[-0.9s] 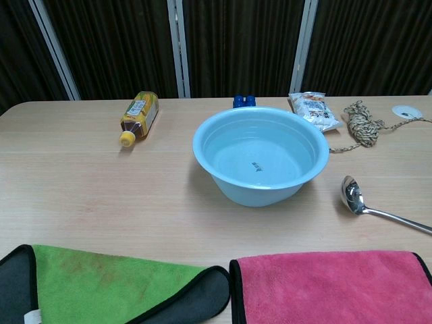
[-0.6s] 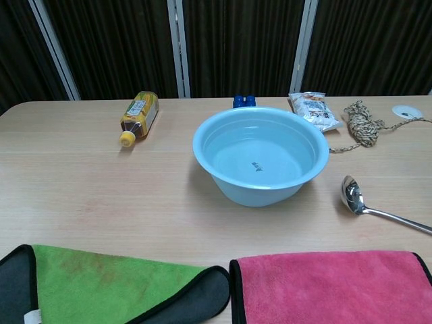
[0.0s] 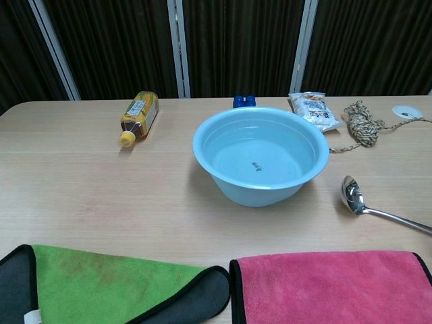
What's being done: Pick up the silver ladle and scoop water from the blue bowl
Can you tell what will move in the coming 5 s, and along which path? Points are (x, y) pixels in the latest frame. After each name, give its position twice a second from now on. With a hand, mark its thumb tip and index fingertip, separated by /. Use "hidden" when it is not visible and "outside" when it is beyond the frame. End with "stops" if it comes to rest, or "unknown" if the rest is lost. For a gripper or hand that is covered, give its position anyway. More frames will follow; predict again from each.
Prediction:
silver ladle: (386, 211) (386, 211) (386, 211) (386, 211) (386, 211) (386, 211) (393, 223) (386, 228) (389, 226) (398, 217) (415, 186)
right robot hand: outside (431, 228)/(425, 203) (431, 227)/(429, 200) (431, 234)/(420, 207) (431, 238)/(413, 212) (427, 240)/(407, 214) (421, 236)/(410, 220) (423, 234)/(423, 224) (431, 230)/(431, 220) (431, 219)/(431, 210) outside

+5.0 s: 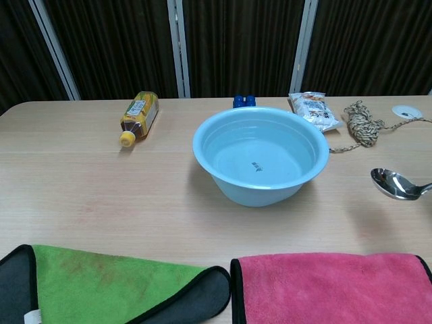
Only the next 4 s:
silver ladle: (415, 186) (398, 172) (360, 155) (322, 149) (310, 149) (299, 165) (288, 168) (282, 162) (284, 140)
blue bowl of water: (261, 155) (261, 155) (261, 155) (261, 155) (261, 155) (261, 155) (265, 151) (270, 150) (272, 150)
right robot hand: outside outside (403, 135)/(400, 128) (362, 130)/(358, 124) (344, 133)/(341, 127) (332, 154)/(329, 148) (320, 162)/(317, 156) (314, 161)/(311, 154) (320, 138)/(318, 131)

